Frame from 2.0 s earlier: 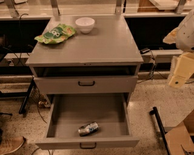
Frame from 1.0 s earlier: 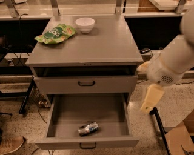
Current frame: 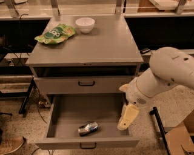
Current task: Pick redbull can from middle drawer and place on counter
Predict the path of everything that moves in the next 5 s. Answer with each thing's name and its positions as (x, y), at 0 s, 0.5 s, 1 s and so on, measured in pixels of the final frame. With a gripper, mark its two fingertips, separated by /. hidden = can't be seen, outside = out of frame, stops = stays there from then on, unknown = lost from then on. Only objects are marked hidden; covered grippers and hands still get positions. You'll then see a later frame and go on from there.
robot gripper: (120, 129)/(119, 89) (117, 129)/(117, 93) (113, 129)/(115, 97) (110, 129)/(113, 100) (107, 129)/(109, 101) (104, 130)/(104, 102) (101, 131)/(99, 103) (97, 133)/(92, 106) (92, 134)/(86, 108) (90, 134)/(85, 112) (88, 132)/(85, 121)

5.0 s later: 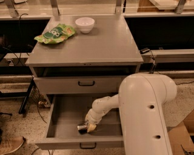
silver and blue Red Bull can: (87, 127) (92, 126) (99, 124) (107, 121) (115, 118) (121, 99) (127, 79) (129, 61) (126, 48) (123, 46) (118, 45)
robot gripper: (88, 132)/(85, 121) (93, 131)/(91, 120) (100, 130)/(98, 118) (107, 128)/(106, 115) (115, 126)/(114, 112) (122, 107)/(119, 92) (129, 87)/(125, 72) (132, 69)/(128, 52) (129, 56)/(125, 41) (125, 54)/(122, 39) (119, 52)/(116, 39)

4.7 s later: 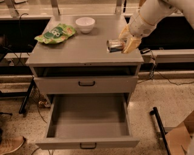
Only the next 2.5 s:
silver and blue Red Bull can: (121, 45) (116, 45) (114, 45) (113, 45) (112, 46) (112, 48)
robot gripper: (123, 53)/(119, 38) (117, 52)/(114, 39) (114, 52)/(112, 40) (113, 52)/(111, 41) (111, 52)/(110, 41) (113, 54)/(110, 31)

